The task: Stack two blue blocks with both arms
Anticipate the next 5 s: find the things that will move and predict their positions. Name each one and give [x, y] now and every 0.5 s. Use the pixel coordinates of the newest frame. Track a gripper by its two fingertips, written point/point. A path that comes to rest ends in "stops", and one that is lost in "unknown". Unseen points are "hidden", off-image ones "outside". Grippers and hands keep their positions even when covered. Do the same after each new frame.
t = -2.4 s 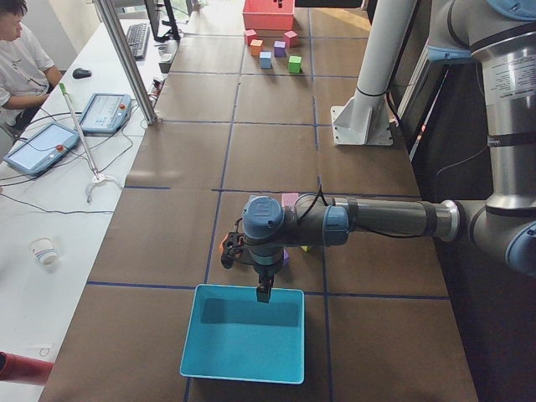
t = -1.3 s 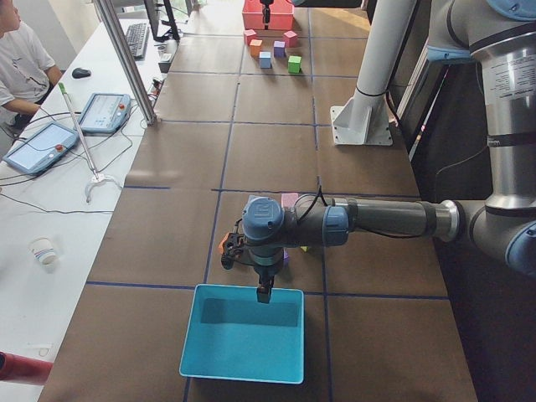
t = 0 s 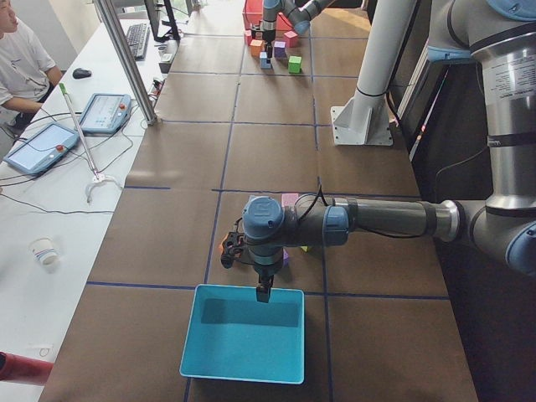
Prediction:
light blue block: [265, 59] [260, 66] [258, 80] [260, 108] [261, 118] stops
robot's left gripper: [266, 296]/[273, 266] [266, 296]/[273, 266] [266, 296]/[273, 266] [266, 296]/[273, 266] [266, 296]/[272, 265] [263, 294]/[270, 264] [232, 273]/[244, 246] [230, 242]/[241, 216] [243, 214]/[252, 192] [249, 204]/[257, 185] [251, 210]/[258, 192]
robot's right gripper: [266, 63]/[264, 55] [264, 66]/[262, 61] [255, 86]/[255, 81] [257, 116]/[258, 109] [261, 123]/[262, 114] [254, 116]/[256, 105] [235, 68]/[236, 60] [255, 27]/[250, 20] [279, 6]/outside [285, 4]/outside [286, 5]/outside

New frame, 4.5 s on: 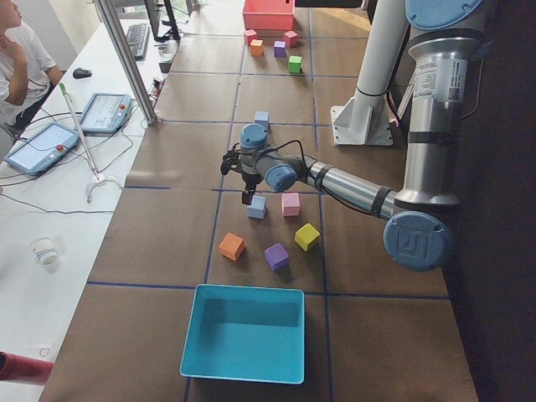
light blue block: [257, 207] [257, 207] [257, 207] [256, 198] [256, 170] [261, 129] [264, 107] [264, 110] stops
robot's left gripper: [248, 204]/[256, 185] [251, 209]/[258, 191] [252, 214]/[259, 196] [253, 209]/[257, 199] [249, 163]/[252, 155] [260, 116]/[261, 109] [262, 113]/[263, 106] [261, 115]/[263, 108] [260, 115]/[262, 108] [259, 114]/[260, 107] [258, 111]/[259, 98]

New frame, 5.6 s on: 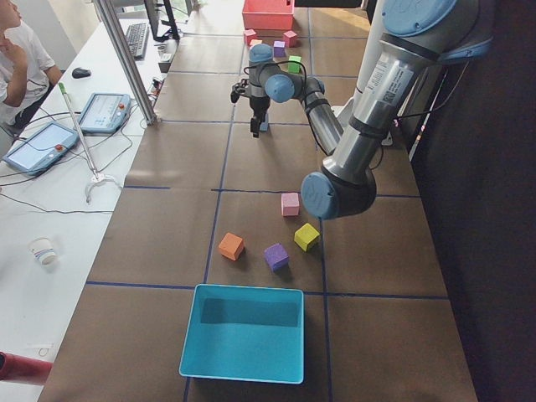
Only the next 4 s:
robot's left gripper: [257, 130]/[263, 116] [242, 194]/[253, 175] [254, 279]/[264, 251] [273, 312]/[280, 281] [275, 318]/[281, 287] stops

